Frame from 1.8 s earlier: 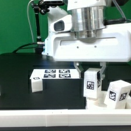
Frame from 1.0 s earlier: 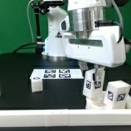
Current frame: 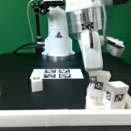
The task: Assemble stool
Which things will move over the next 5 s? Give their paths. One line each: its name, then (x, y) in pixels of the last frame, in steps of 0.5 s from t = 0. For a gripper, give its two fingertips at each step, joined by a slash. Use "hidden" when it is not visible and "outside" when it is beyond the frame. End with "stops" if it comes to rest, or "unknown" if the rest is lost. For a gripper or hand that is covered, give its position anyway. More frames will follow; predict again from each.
white tagged stool leg: (98, 87) (97, 86) (97, 86) (97, 86) (97, 86) (97, 86) (97, 86) (97, 86) (97, 87) (96, 87) (95, 88)
gripper: (92, 76)/(93, 81) (91, 70)/(100, 77) (88, 68)/(107, 71) (86, 70)/(112, 70) (84, 73)/(110, 70) (88, 75)/(110, 70) (91, 80)/(105, 73) (91, 81)/(97, 73) (92, 79)/(94, 75) (90, 79)/(95, 75) (86, 79)/(97, 77)

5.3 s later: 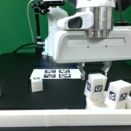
white tagged stool leg: (95, 89) (94, 88) (93, 88) (93, 87) (93, 86) (93, 86) stops
white tagged stool leg: (117, 96) (118, 96) (118, 96) (118, 96) (115, 97) (111, 97) (110, 97) stops
gripper: (88, 79)/(100, 78) (89, 78)/(102, 79) (90, 78)/(102, 80) (94, 78)/(102, 80) (100, 78)/(101, 81) (102, 78)/(97, 81) (103, 78)/(96, 82) (106, 69)/(97, 76) (102, 69)/(102, 74) (95, 67)/(111, 69) (90, 68)/(113, 68)

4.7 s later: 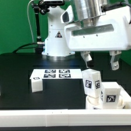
white tagged stool leg: (92, 85) (92, 85) (92, 85) (92, 85) (92, 85) (92, 85) (91, 85) (92, 85) (93, 85) (95, 85) (97, 86)
white tagged stool leg: (110, 97) (110, 97) (110, 97) (110, 97) (110, 97) (110, 97) (109, 97) (109, 97) (108, 97) (106, 97) (103, 97)
gripper: (93, 68)/(112, 69) (87, 69)/(114, 68) (85, 71)/(111, 67) (86, 73)/(108, 68) (85, 77)/(105, 72) (84, 80)/(103, 75) (88, 80)/(98, 77) (87, 80)/(99, 77) (86, 79)/(100, 79) (90, 78)/(101, 80) (92, 78)/(100, 80)

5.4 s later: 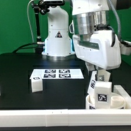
white tagged stool leg: (98, 86) (99, 86) (104, 86) (105, 86) stops
white tagged stool leg: (103, 97) (102, 97) (97, 96) (94, 95) stops
gripper: (94, 78)/(99, 81) (97, 78)/(97, 81) (104, 78)/(99, 81) (106, 77)/(100, 80) (111, 70)/(106, 76) (106, 72)/(111, 76) (103, 72)/(118, 74) (99, 74)/(121, 74) (94, 77)/(120, 75) (96, 79)/(118, 76) (95, 81)/(112, 77)

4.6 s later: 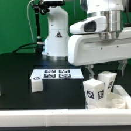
white tagged stool leg: (105, 86) (105, 86) (105, 86) (104, 86) (104, 86) (109, 86) (110, 86) (110, 85) (111, 85) stops
white tagged stool leg: (94, 95) (94, 95) (95, 95) (95, 95) (93, 93) (91, 88) (90, 87) (90, 86) (90, 85) (91, 84) (91, 83)
round white stool seat: (106, 103) (106, 103) (105, 103) (104, 103) (104, 103) (105, 101) (105, 101) (104, 101) (104, 100) (104, 100) (103, 99)
gripper: (96, 80)/(118, 76) (95, 81)/(111, 77) (97, 80)/(106, 78) (97, 80)/(106, 78) (94, 80)/(106, 79) (103, 79)/(115, 79) (106, 78)/(117, 79) (108, 78)/(117, 80) (111, 77)/(116, 80) (114, 77)/(116, 80) (115, 76)/(116, 80)

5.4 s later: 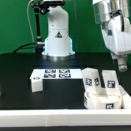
gripper: (118, 66)/(122, 70) (113, 67)/(127, 70) (109, 66)/outside (109, 66)/outside (109, 66)/outside (111, 70)/(125, 66) (112, 73)/(117, 69) (115, 75)/(114, 71) (114, 79)/(113, 74) (113, 77)/(113, 75) (111, 77)/(115, 75)

